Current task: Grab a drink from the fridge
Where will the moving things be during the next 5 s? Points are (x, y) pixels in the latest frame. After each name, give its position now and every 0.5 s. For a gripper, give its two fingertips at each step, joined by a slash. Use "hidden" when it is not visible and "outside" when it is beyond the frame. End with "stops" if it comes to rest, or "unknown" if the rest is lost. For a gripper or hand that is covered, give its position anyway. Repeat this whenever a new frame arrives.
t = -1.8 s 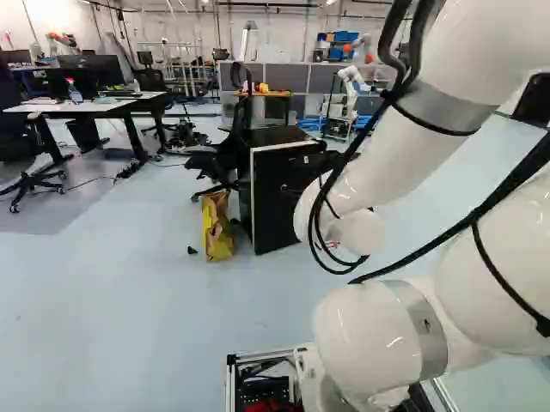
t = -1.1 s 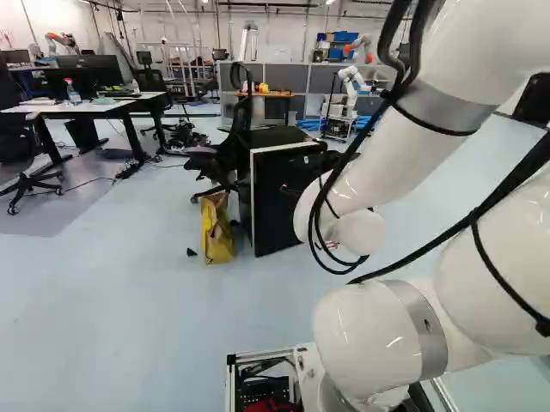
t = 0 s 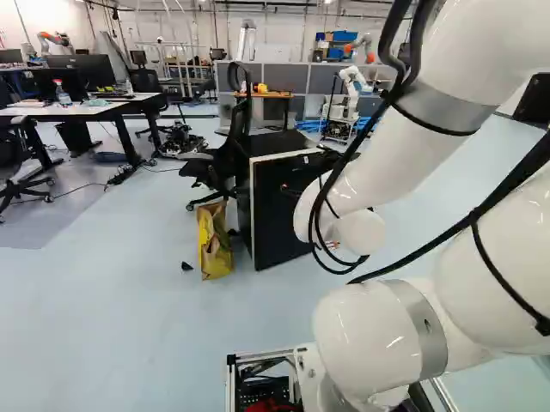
black mini fridge door: (288, 209) (290, 214) (290, 215) (290, 217) stops
robot's right gripper: (284, 188)/(322, 186) (284, 188)/(322, 186) (284, 188)/(322, 186) (284, 188)/(322, 186) (284, 188)/(322, 186) (284, 188)/(322, 186) (283, 188)/(320, 186) (278, 187)/(316, 187) (276, 184)/(314, 187) (271, 182)/(309, 187) (256, 190)/(294, 192)

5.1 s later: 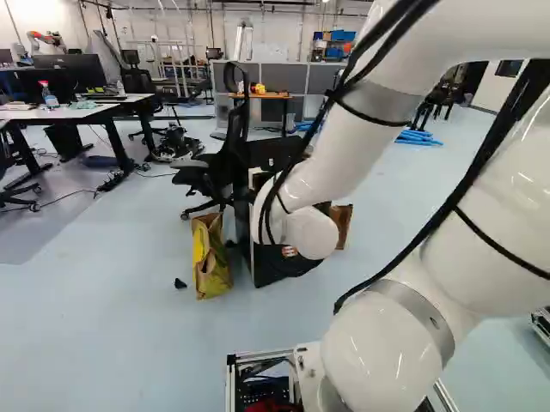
robot's right gripper: (253, 192)/(291, 193) (241, 199)/(279, 198) (234, 201)/(271, 199) (230, 199)/(267, 199) (233, 196)/(268, 197) (241, 194)/(275, 196) (247, 189)/(280, 194) (246, 186)/(278, 191) (246, 183)/(277, 189) stops

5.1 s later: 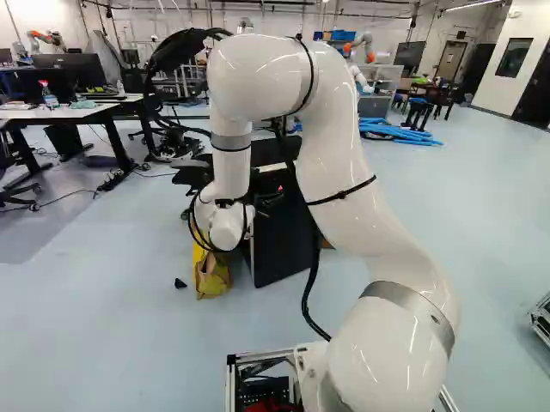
black mini fridge door: (291, 221) (291, 221) (291, 221) (291, 221) (291, 221) (292, 221) (294, 226) (297, 229) (298, 231) (301, 233) (304, 236)
robot's right gripper: (249, 181)/(280, 188) (251, 181)/(281, 189) (252, 181)/(282, 188) (253, 179)/(284, 187) (255, 178)/(285, 186) (256, 178)/(287, 187) (260, 181)/(291, 190) (263, 188)/(296, 195) (268, 192)/(303, 199) (275, 194)/(311, 202) (285, 197)/(322, 205)

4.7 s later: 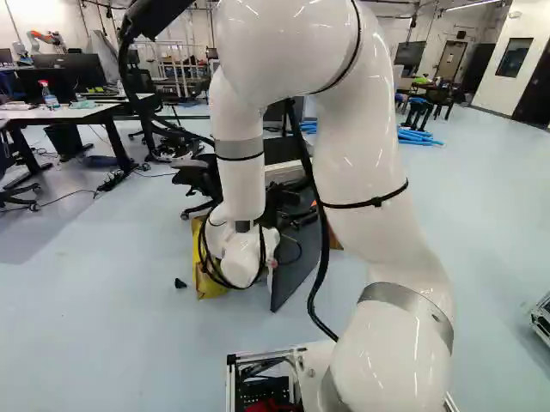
black mini fridge door: (302, 234) (306, 237) (312, 240) (318, 243) (325, 245) (331, 245) (338, 245) (345, 245) (353, 244) (360, 242) (366, 239)
robot's right gripper: (279, 195)/(315, 203) (290, 198)/(326, 207) (302, 202)/(340, 212) (317, 206)/(355, 218) (332, 209)/(372, 224) (344, 209)/(383, 228) (352, 209)/(389, 230) (360, 209)/(394, 234) (372, 207)/(402, 234) (382, 209)/(408, 238) (395, 207)/(416, 238)

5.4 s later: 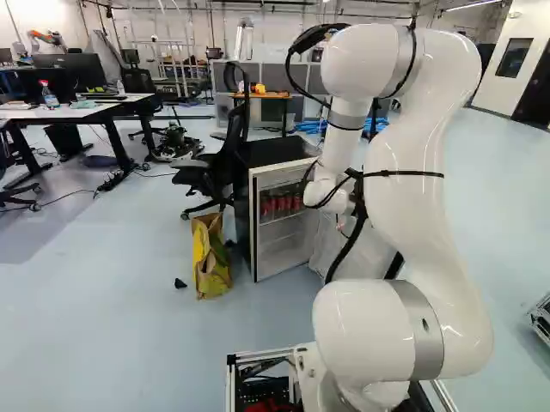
robot's right gripper: (404, 207)/(421, 238) (408, 202)/(425, 231) (412, 194)/(429, 222) (409, 186)/(429, 212) (397, 181)/(424, 204) (380, 179)/(411, 197) (360, 178)/(395, 192) (339, 181)/(375, 190) (319, 183)/(354, 186) (300, 190)/(333, 188) (289, 205)/(320, 200)

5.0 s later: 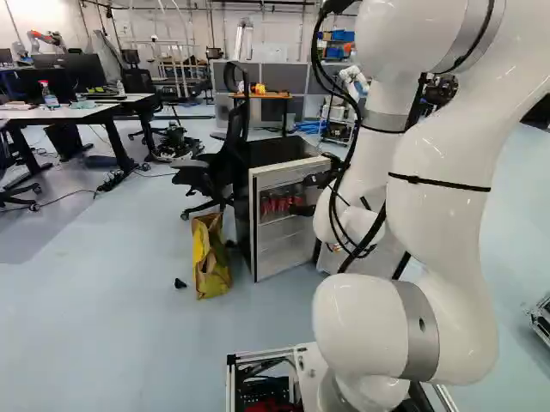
robot's right gripper: (289, 205)/(320, 200) (288, 209)/(317, 205) (289, 212)/(317, 209) (290, 213)/(317, 211) (291, 212)/(317, 211) (291, 210)/(317, 210) (291, 210)/(317, 210) (292, 210)/(317, 211) (290, 212)/(313, 213) (288, 210)/(311, 210) (288, 209)/(311, 209)

